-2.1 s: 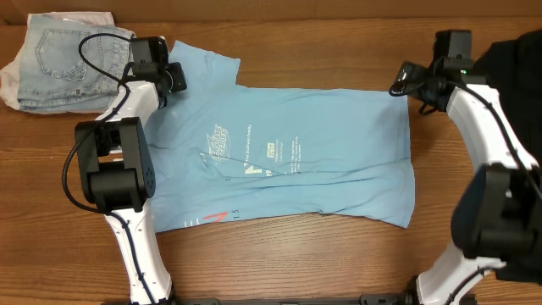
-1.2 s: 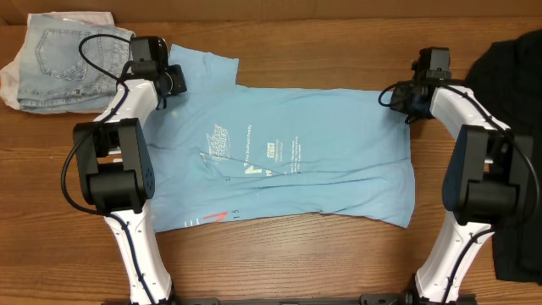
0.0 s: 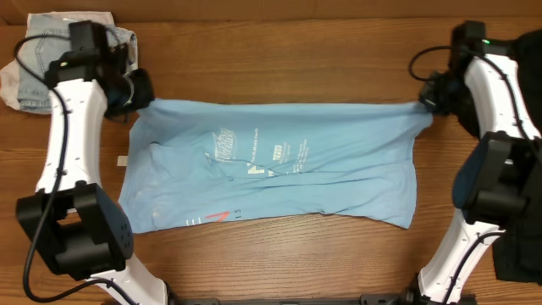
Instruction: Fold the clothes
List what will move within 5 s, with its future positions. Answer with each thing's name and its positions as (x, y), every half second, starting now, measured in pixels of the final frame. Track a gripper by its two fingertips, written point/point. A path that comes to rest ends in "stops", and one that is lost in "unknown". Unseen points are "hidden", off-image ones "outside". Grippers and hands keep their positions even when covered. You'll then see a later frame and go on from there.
light blue printed t-shirt: (269, 163) (271, 171) (273, 176) (272, 182) (271, 188) (271, 189) (271, 190) (271, 190) (269, 190) (252, 190) (222, 192)
robot's left gripper: (147, 98)/(147, 98) (136, 117)/(136, 117) (149, 123)/(149, 123) (127, 144)/(127, 144) (130, 174)/(130, 174) (135, 178)/(138, 177) (127, 187)/(147, 177) (194, 157)/(198, 156) (201, 181)/(201, 181) (179, 182)/(179, 182) (142, 190)/(142, 190)
robot's right gripper: (433, 112)/(433, 112) (437, 128)/(438, 128) (444, 126)/(444, 126) (457, 142)/(458, 142) (456, 161)/(456, 161) (450, 171)/(454, 174) (433, 163)/(466, 183) (409, 151)/(414, 154) (388, 181)/(392, 184) (387, 178)/(395, 183) (379, 159)/(404, 175)

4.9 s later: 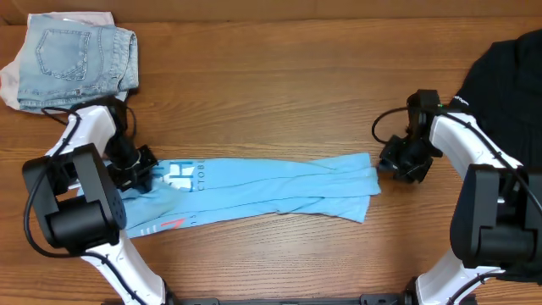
light blue printed t-shirt: (222, 192) (222, 192) (222, 192) (230, 192) (239, 190) (237, 189) (224, 192) stops
robot's left gripper: (149, 190)/(149, 190) (131, 158)/(152, 145) (183, 135)/(215, 121) (199, 135)/(233, 128) stops
robot's right gripper: (382, 171)/(395, 179) (394, 147)/(427, 168) (357, 175)/(387, 192) (353, 196)/(353, 196) (403, 160)/(403, 160) (342, 150)/(342, 150) (276, 183)/(276, 183) (239, 197)/(274, 191) (263, 185)/(300, 182) (256, 192)/(282, 190) (257, 191)/(278, 190)

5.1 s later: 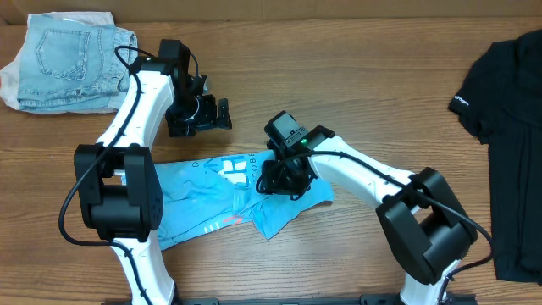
robot's left gripper: (196, 133)/(231, 126) (195, 133)/(230, 126) (195, 133)/(230, 126) (195, 133)/(230, 126) (195, 133)/(230, 126) (195, 134)/(230, 126) (194, 134)/(230, 127) (194, 134)/(230, 127) (194, 135)/(230, 127) (194, 130)/(229, 123) (140, 145)/(175, 126)
robot's right gripper: (261, 193)/(276, 193) (266, 190)/(266, 190) (251, 167)/(252, 167) (235, 164)/(268, 164) (278, 158)/(279, 158) (249, 195)/(250, 195) (249, 183)/(258, 182) (271, 160)/(271, 160) (232, 218)/(232, 218) (256, 140)/(296, 141) (393, 85)/(430, 105)

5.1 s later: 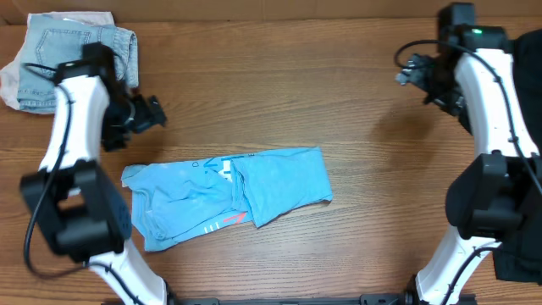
light blue printed t-shirt: (227, 193) (227, 193) (227, 193) (227, 193) (227, 193) (229, 193) (235, 193) (223, 188) (200, 176) (230, 179) (235, 179)
robot's left gripper: (130, 145)/(165, 124) (100, 154)/(141, 130) (113, 194)/(148, 167) (114, 213)/(140, 186) (130, 205)/(155, 184) (139, 211)/(162, 192) (170, 204)/(171, 204) (147, 190)/(149, 189) (165, 135)/(167, 135) (248, 158)/(259, 159) (259, 172)/(277, 174)
robot's right gripper: (404, 85)/(440, 107) (421, 79)/(453, 105) stops

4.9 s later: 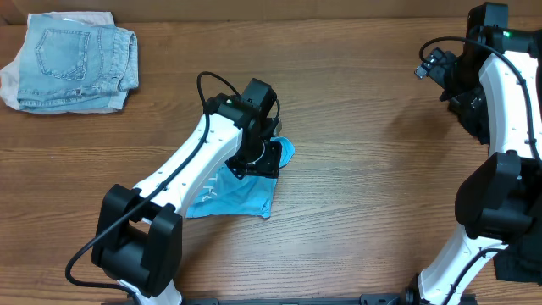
light blue printed t-shirt: (235, 179) (235, 179) (235, 179) (235, 179) (251, 189) stops
robot's left gripper: (261, 174)/(277, 175) (199, 151)/(242, 151) (221, 171)/(256, 173) (242, 177)/(242, 177) (266, 192)/(270, 194) (268, 195)/(303, 211) (301, 213)/(311, 219) (323, 239)/(324, 239) (264, 197)/(304, 211) (282, 200)/(304, 208) (298, 209)/(298, 209)

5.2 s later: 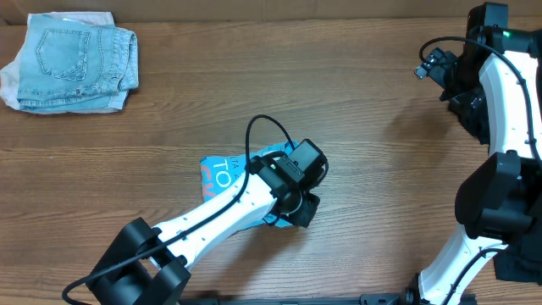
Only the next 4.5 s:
light blue printed t-shirt: (251, 191) (252, 191) (254, 191) (258, 193) (264, 196) stops
robot's left gripper: (303, 217)/(303, 217) (286, 189)/(323, 210) (296, 202)/(314, 212) (307, 207)/(307, 207) (311, 215)/(342, 234) (280, 202)/(319, 221) (274, 227)/(304, 239) (287, 252)/(288, 253) (297, 252)/(298, 253) (290, 201)/(304, 207)

